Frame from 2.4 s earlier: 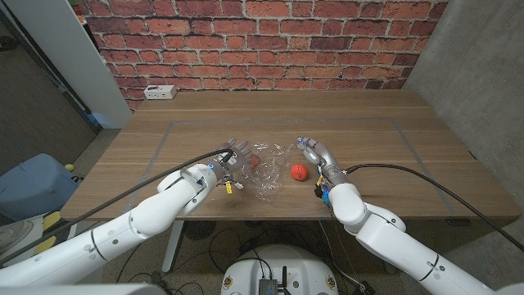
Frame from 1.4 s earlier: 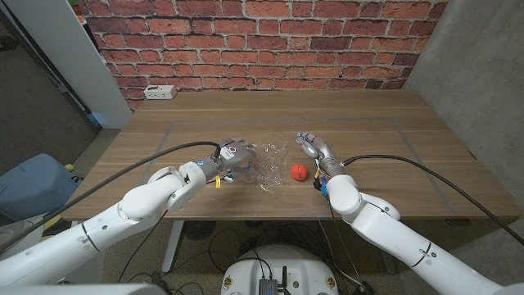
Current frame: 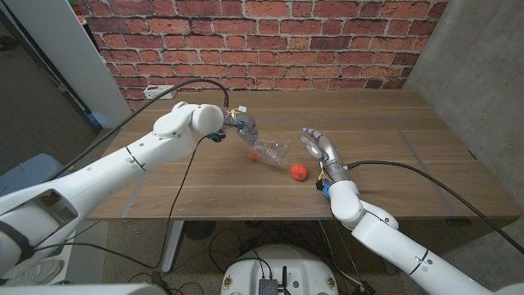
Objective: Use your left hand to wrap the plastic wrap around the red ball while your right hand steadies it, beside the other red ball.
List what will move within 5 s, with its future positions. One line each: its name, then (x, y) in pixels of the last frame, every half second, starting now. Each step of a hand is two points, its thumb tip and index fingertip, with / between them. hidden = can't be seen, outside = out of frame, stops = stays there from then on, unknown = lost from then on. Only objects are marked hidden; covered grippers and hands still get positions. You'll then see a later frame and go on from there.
clear plastic wrap: (269, 153) (269, 149) (269, 143) (270, 139) (270, 138) (270, 137) (270, 137) (269, 141) (268, 147) (262, 154) (260, 156)
red ball: (255, 155) (255, 149) (256, 145) (256, 143) (256, 142) (255, 140) (255, 141) (255, 143) (254, 145) (251, 149) (250, 151)
left robot hand: (254, 147)/(256, 144) (256, 141)/(259, 137) (257, 136)/(262, 132) (260, 132)/(265, 128) (262, 131)/(267, 126) (264, 129)/(270, 116) (265, 118)/(272, 102) (266, 110)/(272, 102) (271, 120)/(278, 102) (273, 136)/(276, 121) (263, 146)/(267, 138)
right robot hand: (300, 138)/(304, 129) (296, 136)/(305, 126) (292, 137)/(302, 125) (289, 137)/(299, 123) (286, 134)/(298, 119) (286, 131)/(299, 117) (287, 130)/(299, 115) (287, 128)/(299, 113) (286, 127)/(299, 111) (288, 125)/(302, 109) (296, 123)/(311, 108)

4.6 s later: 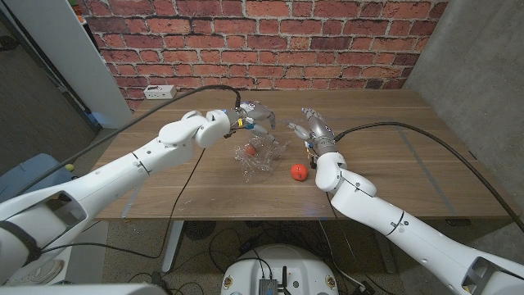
clear plastic wrap: (260, 156) (260, 157) (262, 157) (262, 157) (262, 157) (262, 156) (262, 156) (262, 155) (264, 153) (267, 148) (272, 141)
red ball: (251, 150) (250, 152) (251, 149) (250, 150) (250, 150) (250, 150) (250, 150) (250, 150) hidden hidden (257, 140)
left robot hand: (273, 139)/(273, 128) (260, 147)/(265, 140) (255, 150)/(260, 139) (249, 150)/(256, 132) (249, 151)/(255, 133) (251, 152)/(253, 136) (251, 153)/(251, 138) (251, 155)/(253, 143) (252, 154)/(255, 143) (255, 146)/(259, 135) (262, 139)/(266, 129)
right robot hand: (289, 125)/(303, 109) (298, 123)/(313, 107) (309, 128)/(324, 115) (313, 130)/(328, 118) (315, 130)/(331, 119) (317, 130)/(332, 120) (318, 130)/(333, 120) (317, 131)/(331, 119) (313, 131)/(327, 119) (307, 132)/(320, 119) (299, 133)/(314, 118)

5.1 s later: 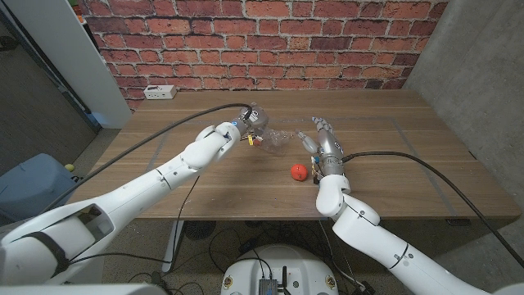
clear plastic wrap: (273, 140) (273, 133) (270, 131) (269, 130) (269, 130) (268, 129) (267, 129) (268, 129) stops
left robot hand: (263, 138)/(267, 128) (266, 133)/(271, 124) (264, 129)/(268, 120) (262, 128)/(266, 120) (261, 127)/(265, 120) (260, 127)/(264, 119) (260, 124)/(265, 114) (261, 119)/(267, 106) (262, 124)/(266, 119) (260, 133)/(265, 128) (258, 136)/(262, 129)
right robot hand: (298, 133)/(313, 118) (291, 132)/(304, 119) (283, 129)/(296, 116) (281, 124)/(291, 112) (278, 123)/(287, 112) (274, 124)/(283, 114) (272, 125)/(283, 115) stops

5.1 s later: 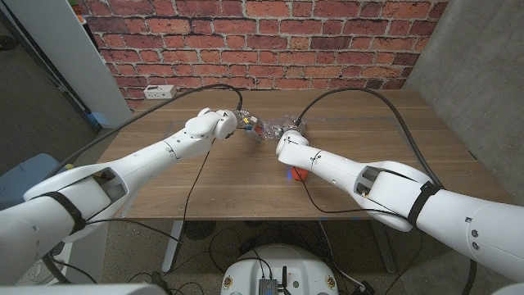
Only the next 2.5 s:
left robot hand: (257, 137)/(262, 129) (257, 138)/(261, 129) (259, 134)/(264, 125) (261, 128)/(266, 116) (260, 122)/(262, 107) (256, 119)/(257, 104)
right robot hand: (273, 128)/(285, 119) (274, 128)/(285, 119) (274, 125)/(285, 118) (274, 120)/(283, 114) (274, 112)/(278, 107) (275, 107)/(275, 102)

